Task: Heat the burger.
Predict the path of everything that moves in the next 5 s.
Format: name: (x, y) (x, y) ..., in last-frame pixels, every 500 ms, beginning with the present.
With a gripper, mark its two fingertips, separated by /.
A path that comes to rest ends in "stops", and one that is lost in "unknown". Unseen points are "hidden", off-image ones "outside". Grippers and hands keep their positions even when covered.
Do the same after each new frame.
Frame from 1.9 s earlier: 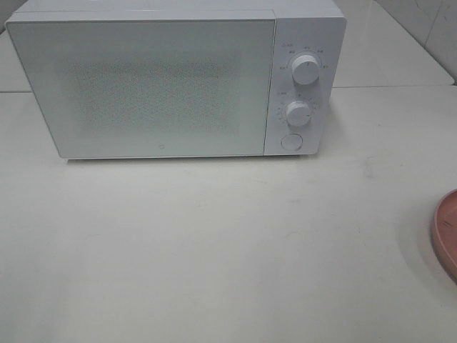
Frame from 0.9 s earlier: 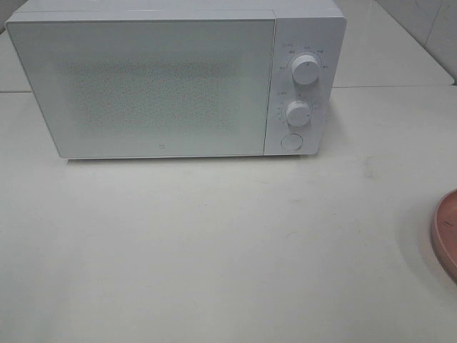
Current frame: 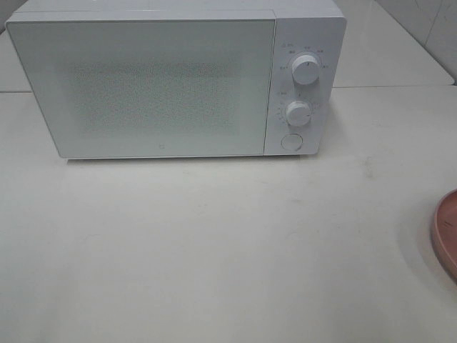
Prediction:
black robot gripper: outside outside (421, 116)/(423, 108) (397, 121)/(402, 113) (364, 130)/(369, 124) (328, 140)/(333, 137) (298, 148)/(304, 148) (297, 147)/(302, 147) (303, 148)/(308, 150) (313, 156)/(315, 161) (312, 154)/(313, 159)

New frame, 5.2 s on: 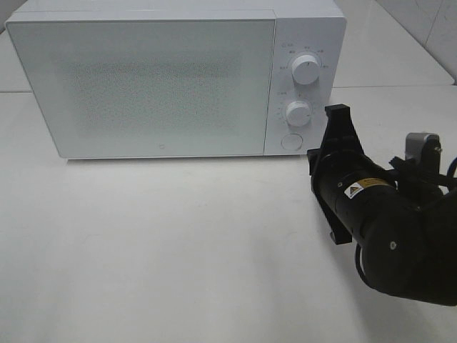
white microwave door: (150, 88) (150, 88) (150, 88) (150, 88) (150, 88) (149, 92) (147, 102) (133, 122) (108, 146) (100, 153) (100, 153)
black robot gripper: (310, 152)/(311, 157) (295, 152)/(296, 157) (294, 140)/(296, 146) (293, 140)/(294, 145) (291, 139)/(292, 145) (289, 138)/(291, 144) (288, 138)/(289, 143) (287, 137)/(288, 143) (287, 137)/(288, 143) (292, 142)/(293, 148) (287, 150)/(289, 155)

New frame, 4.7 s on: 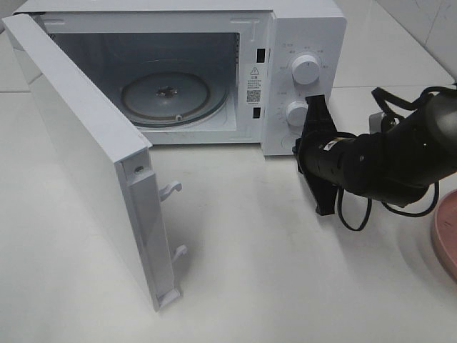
black robot gripper: (295, 145)/(296, 151) (281, 154)/(284, 159) (329, 179)/(347, 179) (377, 205)/(409, 199) (423, 221)/(451, 214) (448, 224)/(456, 219) (437, 235)/(456, 228) (418, 256)/(456, 242) (414, 265)/(454, 249) (424, 268)/(452, 254) (443, 266)/(452, 257)

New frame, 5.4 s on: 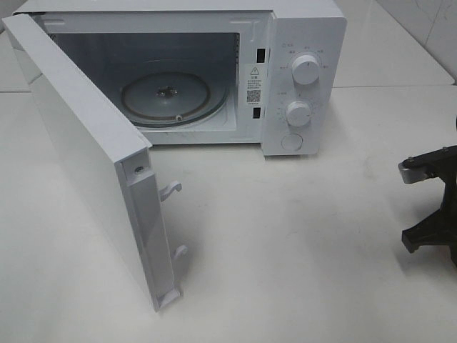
pink plate: hidden hidden hidden hidden (452, 200) (437, 194) (406, 196) (378, 197) (360, 188) (341, 179) (332, 178)
burger: hidden hidden hidden hidden hidden (445, 157) (404, 158) (366, 157) (341, 149) (316, 142) (305, 143)
black robot gripper: (456, 265)/(456, 258) (456, 254)/(456, 248) (456, 241)/(456, 235) (456, 238)/(456, 231) (456, 235)/(456, 225) (454, 228)/(454, 215) (441, 205)/(441, 192) (425, 185)/(426, 171) (401, 173)/(402, 160) (377, 161)/(378, 148) (370, 156)/(370, 143)

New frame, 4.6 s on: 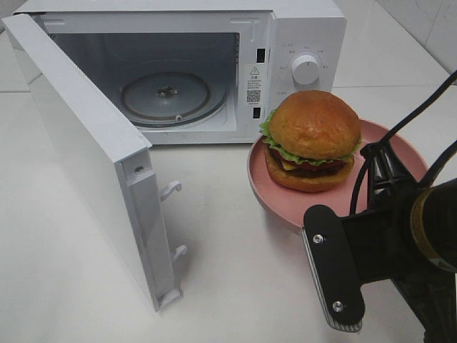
pink plate: (338, 177) (330, 179) (323, 180) (310, 188) (299, 158) (280, 141) (245, 139) (215, 134) (195, 130) (176, 118) (165, 101)
burger: (311, 140) (303, 144) (296, 149) (281, 160) (273, 127) (255, 110) (221, 111) (193, 108) (174, 106) (156, 93) (150, 75)
black robot gripper: (373, 159)/(373, 146) (370, 155)/(370, 142) (367, 152)/(367, 138) (358, 157)/(358, 144) (350, 122)/(350, 109) (329, 101)/(330, 88) (289, 99)/(290, 86) (254, 92)/(254, 80) (230, 87)/(230, 75) (209, 76)/(210, 65) (197, 62)/(198, 51)

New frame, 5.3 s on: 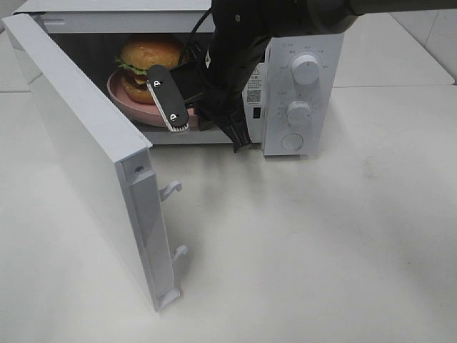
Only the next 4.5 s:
pink plate: (164, 95) (168, 94) (171, 92) stops
black robot gripper: (192, 57)/(193, 47) (198, 63)/(198, 53) (203, 69)/(204, 59) (207, 76)/(207, 63) (207, 87)/(204, 58) (228, 104)/(218, 52) (266, 137)/(267, 49) (294, 151)/(318, 104) (360, 180)/(392, 154) outside

